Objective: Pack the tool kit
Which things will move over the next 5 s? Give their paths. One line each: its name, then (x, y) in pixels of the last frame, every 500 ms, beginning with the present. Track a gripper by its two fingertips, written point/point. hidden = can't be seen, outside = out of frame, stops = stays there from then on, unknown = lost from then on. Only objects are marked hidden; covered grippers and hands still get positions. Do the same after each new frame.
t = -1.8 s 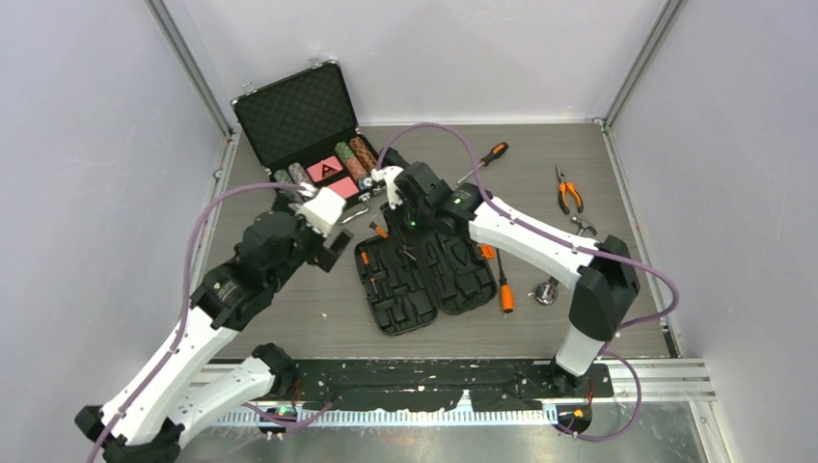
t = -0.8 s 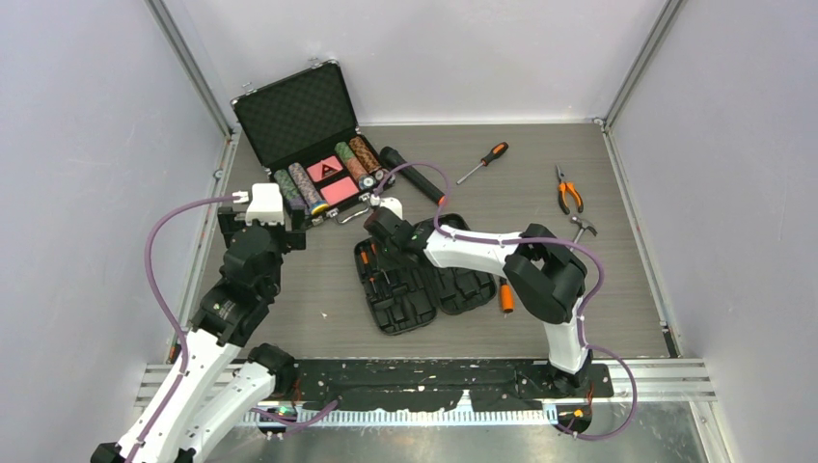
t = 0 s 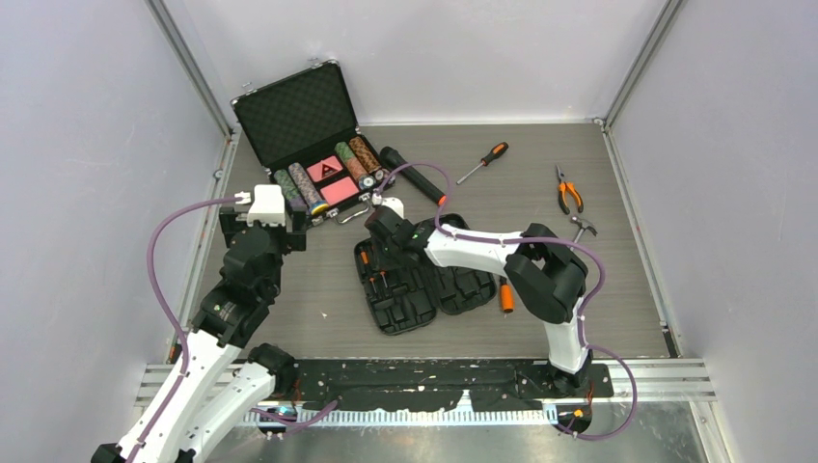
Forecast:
robot's left gripper: (246, 215)/(292, 215) (247, 215)/(293, 215) (247, 215)/(293, 215) (247, 215)/(293, 215) (290, 238)/(329, 233) (336, 275)/(363, 265) (356, 278)/(367, 273) stops
robot's right gripper: (377, 264)/(384, 263) (384, 265)/(387, 265) (387, 266)/(388, 266) (391, 260)/(392, 260) (376, 241)/(378, 241) (375, 250)/(376, 250) (378, 250)/(378, 250) (378, 254)/(379, 254) stops

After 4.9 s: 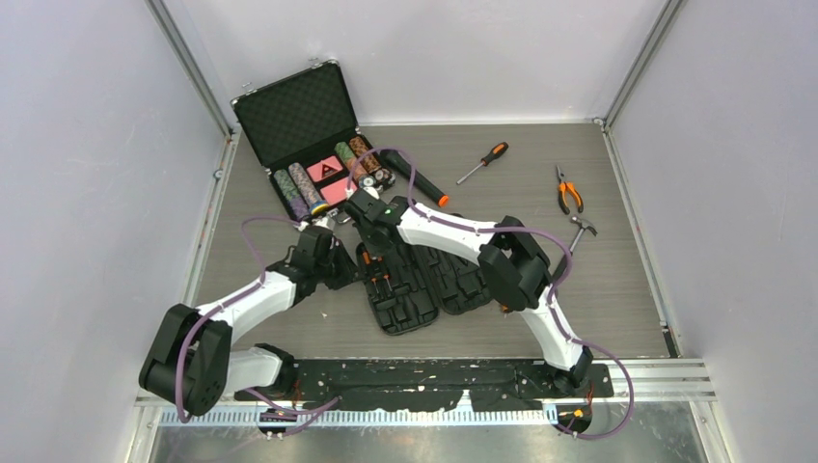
large orange-handled screwdriver: (504, 281) (504, 281) (504, 281) (504, 281) (504, 281) (504, 281) (504, 281) (497, 267) (490, 251) (454, 220) (420, 205)
robot's left gripper: (362, 276)/(363, 276) (359, 277)/(359, 276) (340, 271)/(355, 265) (283, 228)/(322, 222) (273, 201)/(315, 197) (263, 200)/(306, 196) (254, 201)/(299, 198) (256, 202)/(301, 199) (262, 201)/(307, 200) (328, 215)/(363, 222) (387, 227)/(413, 246)
robot's right gripper: (381, 260)/(381, 260) (378, 258)/(379, 258) (370, 244)/(390, 236) (485, 238)/(509, 240) (476, 262)/(488, 263) (473, 258)/(493, 259) (501, 274)/(524, 276) (501, 296)/(515, 297) (500, 281)/(511, 282) (444, 238)/(453, 238) (407, 227)/(412, 227)

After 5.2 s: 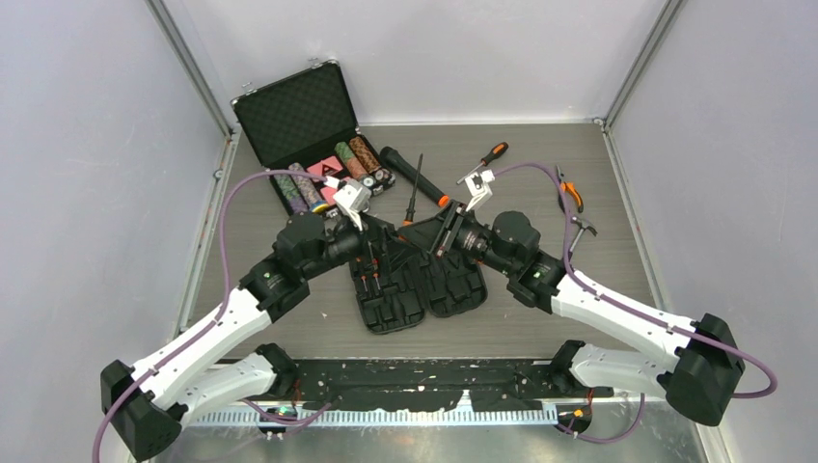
large orange-handled screwdriver: (412, 203) (414, 210) (400, 230) (411, 262) (413, 270) (410, 274) (405, 272) (397, 264) stops
robot's left gripper: (394, 228)/(418, 246) (398, 238)/(402, 242) (366, 244)/(369, 251) (373, 258)/(373, 267) (381, 255)/(380, 263) (380, 258)/(378, 265) (374, 231)/(374, 268) (323, 210)/(352, 242) (312, 253)/(349, 258) stops
robot's right gripper: (400, 229)/(405, 230) (403, 230)/(412, 229) (449, 216)/(477, 197) (398, 243)/(417, 213) (384, 273)/(392, 256) (386, 271)/(389, 265) (385, 267)/(389, 261) (387, 252)/(394, 248) (391, 248)/(399, 246) stops

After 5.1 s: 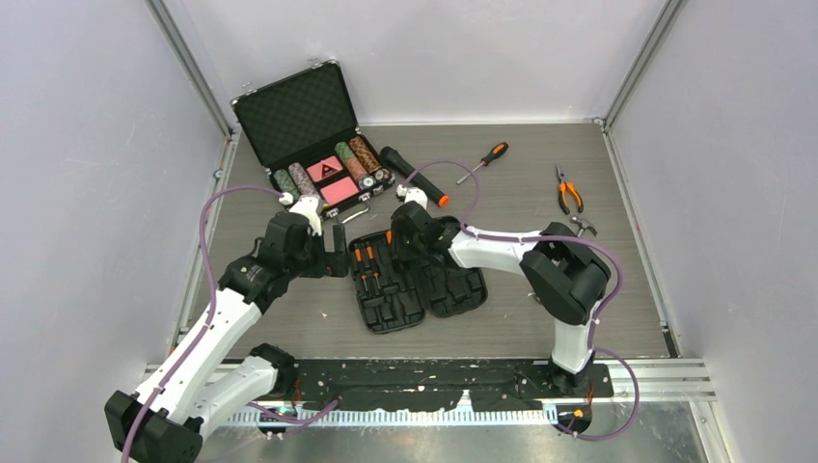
robot's left gripper: (312, 258)/(349, 260) (313, 259)/(350, 260) (331, 261)/(365, 259) (327, 273)/(360, 269) (328, 284)/(361, 278) (329, 284)/(361, 278) (332, 277)/(363, 271) (373, 240)/(384, 237) (390, 239)/(396, 237) (393, 246)/(397, 245) (394, 246)/(396, 246)
robot's right gripper: (392, 249)/(401, 247) (388, 253)/(406, 250) (403, 248)/(413, 246) (412, 290)/(421, 287) (409, 297)/(415, 295) (411, 290)/(412, 290) (402, 289)/(416, 286) (412, 284)/(415, 283) (408, 292)/(412, 292) stops

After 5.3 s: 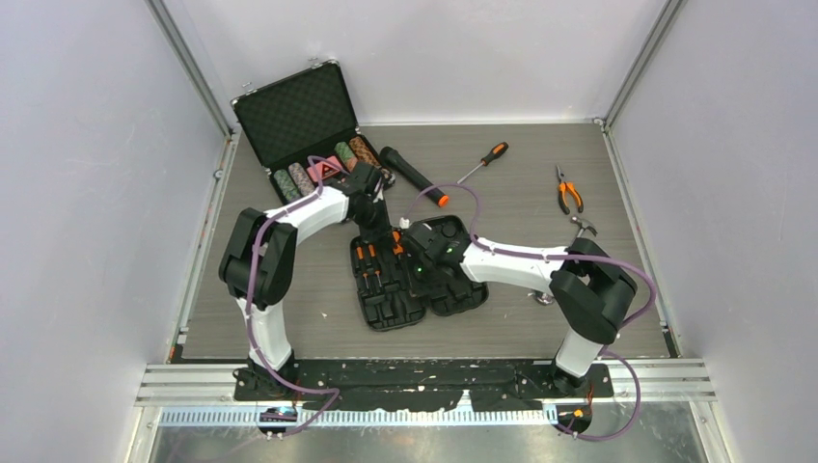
robot's left gripper: (394, 247)/(396, 246) (395, 247)/(396, 247) (394, 247)/(396, 247) (392, 248)/(396, 247) (393, 248)/(396, 247) (393, 247)/(396, 246) (396, 249)/(397, 248) (392, 248)/(398, 245) (378, 241)/(387, 237) (390, 236)/(399, 232) (393, 244)/(399, 242)
robot's right gripper: (410, 295)/(411, 295) (409, 298)/(410, 298) (412, 293)/(413, 293) (416, 267)/(422, 266) (415, 285)/(418, 284) (416, 289)/(417, 289) (416, 292)/(417, 292) (416, 291)/(417, 291) (417, 289)/(422, 287) (412, 273)/(422, 269) (415, 286)/(421, 284)

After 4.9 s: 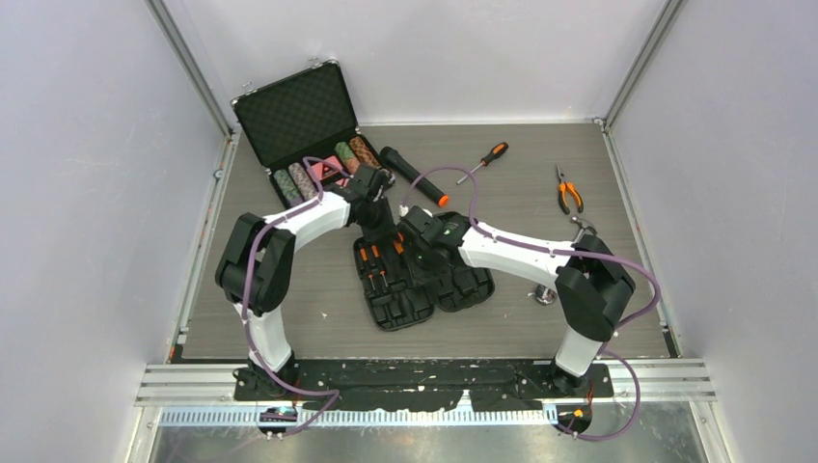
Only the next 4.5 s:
robot's left gripper: (393, 242)/(399, 240) (397, 242)/(400, 241) (398, 244)/(400, 242) (398, 244)/(400, 243) (397, 243)/(401, 242) (368, 217)/(395, 208) (287, 203)/(327, 197) (266, 207)/(309, 203) stops
robot's right gripper: (415, 284)/(422, 283) (416, 291)/(419, 291) (417, 293)/(418, 292) (418, 296)/(419, 295) (409, 292)/(427, 286) (460, 211)/(490, 213) (482, 185)/(511, 190) (479, 154)/(504, 162) (486, 151)/(502, 161) (486, 153)/(491, 158)

